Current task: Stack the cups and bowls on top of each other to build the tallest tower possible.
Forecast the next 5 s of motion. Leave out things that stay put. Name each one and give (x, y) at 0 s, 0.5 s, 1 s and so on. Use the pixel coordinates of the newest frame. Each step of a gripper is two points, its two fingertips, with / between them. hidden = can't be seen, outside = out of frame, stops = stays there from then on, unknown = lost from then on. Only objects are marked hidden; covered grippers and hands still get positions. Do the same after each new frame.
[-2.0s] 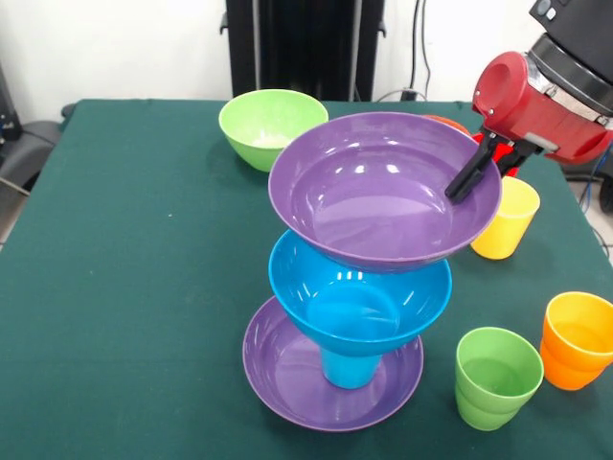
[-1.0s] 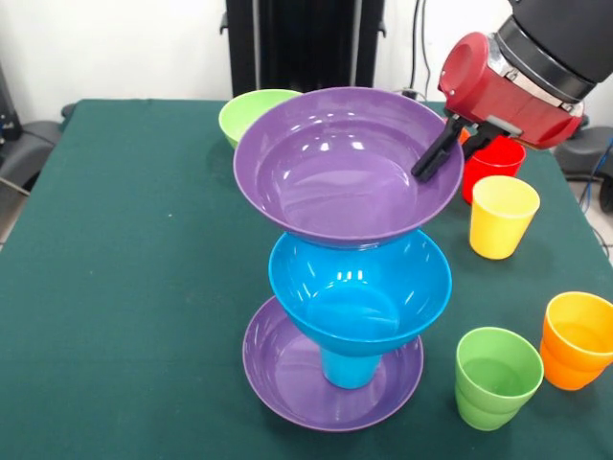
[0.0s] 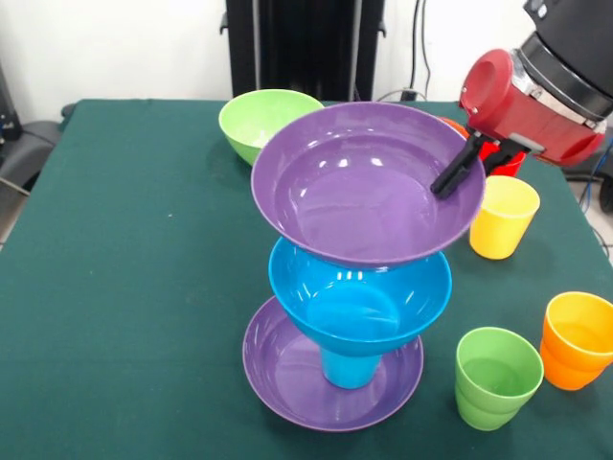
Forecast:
purple plate: (368, 184) (380, 213) (387, 240) (389, 246) (386, 249) (380, 255) (366, 262) (357, 270) (354, 271) (353, 269) (340, 239)
gripper: (449, 202)/(449, 202) (457, 231)/(457, 231) (463, 254)/(463, 254) (463, 256)/(463, 256) (462, 259)/(462, 259) (460, 268)/(460, 268) (451, 275)/(451, 275) (439, 286)/(439, 286) (438, 286)/(438, 286) (437, 284)/(437, 284) (426, 256)/(426, 256)

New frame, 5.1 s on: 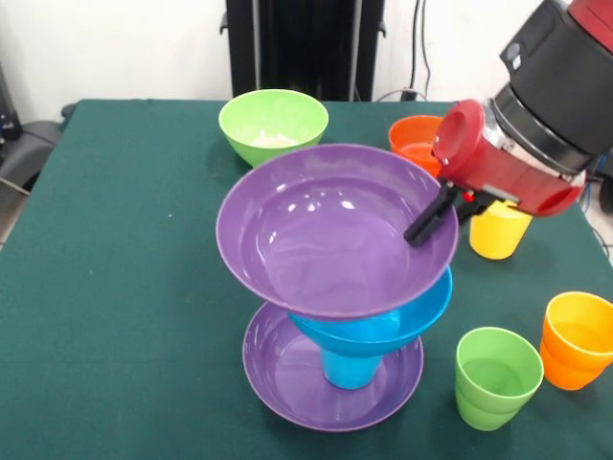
purple plate: (337, 232) (327, 197) (327, 193) (321, 192) (316, 191) (312, 191) (312, 191) (316, 191) (324, 191) (333, 193) (336, 196)
gripper: (424, 250)/(424, 250) (416, 219)/(416, 219) (416, 213)/(416, 213) (409, 212)/(409, 212) (397, 211)/(397, 211) (394, 210)/(394, 210) (393, 209)/(393, 209) (396, 209)/(396, 209) (404, 209)/(404, 209) (412, 210)/(412, 210) (414, 212)/(414, 212)

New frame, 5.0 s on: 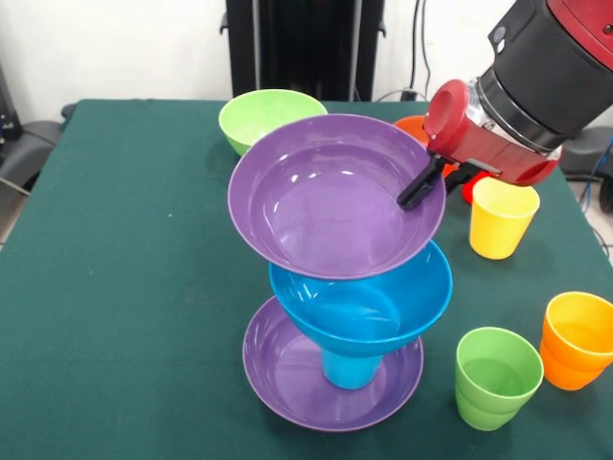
purple plate: (336, 196) (341, 200) (346, 206) (353, 215) (361, 231) (362, 235) (363, 237) (364, 242) (366, 250) (368, 255) (369, 263)
gripper: (414, 212)/(414, 212) (420, 216)/(420, 216) (422, 217)/(422, 217) (432, 228)/(432, 228) (439, 243)/(439, 243) (440, 246)/(440, 246) (441, 248)/(441, 248) (443, 254)/(443, 254) (446, 264)/(446, 264) (447, 266)/(447, 266) (451, 277)/(451, 277)

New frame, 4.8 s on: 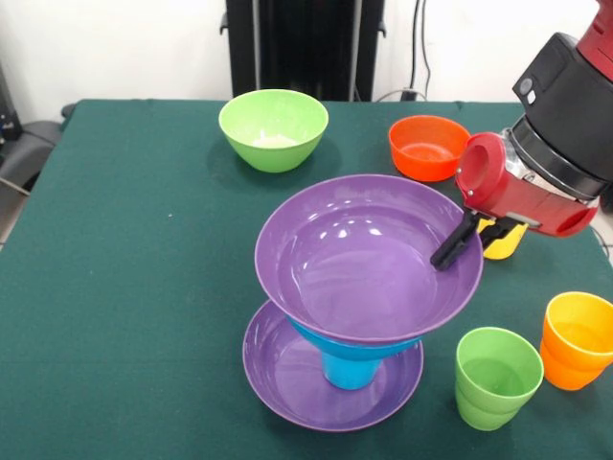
purple plate: (369, 259) (370, 270) (384, 292) (435, 385) hidden hidden hidden hidden hidden hidden hidden
blue bowl: (362, 289) (364, 296) (373, 315) (406, 368) hidden hidden hidden hidden hidden hidden hidden
blue cup: (351, 343) (351, 345) (355, 348) (361, 360) (370, 360) (379, 353) (374, 360) (324, 366) (307, 366) (334, 368) (345, 372)
gripper: (449, 272)/(449, 272) (453, 283)/(453, 283) (475, 292)/(437, 281) (481, 305)/(444, 294) (463, 315)/(426, 303) (465, 306)/(428, 293) (565, 208)/(524, 190) outside outside outside outside

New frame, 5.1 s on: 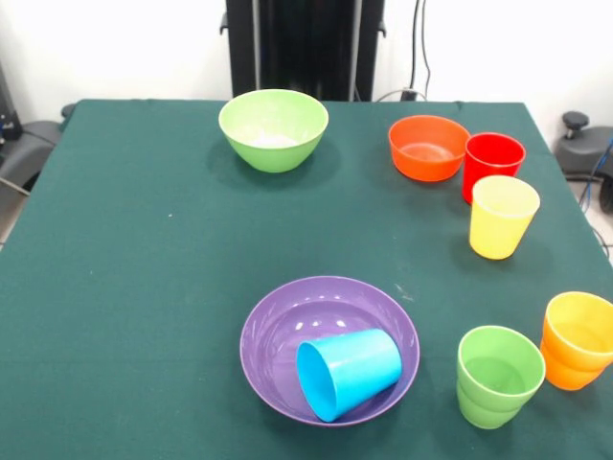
blue cup: (347, 373) (347, 373) (347, 373) (347, 373) (347, 373) (347, 373) (351, 375) (341, 370) (300, 351) stops
purple plate: (329, 351) (329, 351) (329, 351) (329, 351) (329, 351) (329, 351) (333, 352) (334, 360) (324, 370) stops
green cup: (499, 376) (499, 376) (499, 376) (499, 376) (499, 376) (499, 377) (499, 380) (500, 377) (501, 368) (495, 363) (487, 345)
gripper: outside outside (593, 372)/(542, 368) (538, 379)/(490, 375) (506, 383)/(458, 378) (480, 388)/(433, 381) (464, 382)/(420, 377) (457, 374)/(441, 373) (466, 373)/(466, 373) (464, 372)/(464, 372) (452, 350)/(452, 350)

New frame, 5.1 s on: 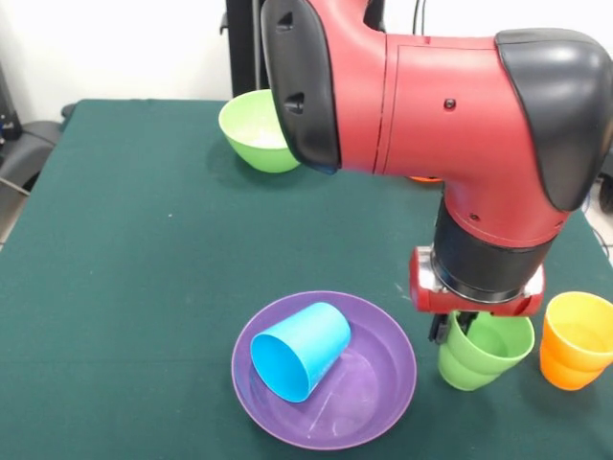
green cup: (485, 340) (487, 341) (494, 356) (486, 366) (492, 356) (519, 334) (531, 333) (493, 350) (457, 368) (442, 380) (434, 382)
gripper: (449, 344)/(449, 344) (450, 344)/(450, 344) (456, 359)/(456, 359) (448, 370)/(448, 370) (454, 360)/(454, 360) (478, 338)/(478, 338) (485, 336)/(485, 336) (445, 352)/(445, 352) (406, 373)/(406, 373) (399, 386)/(399, 386) (385, 387)/(385, 387)

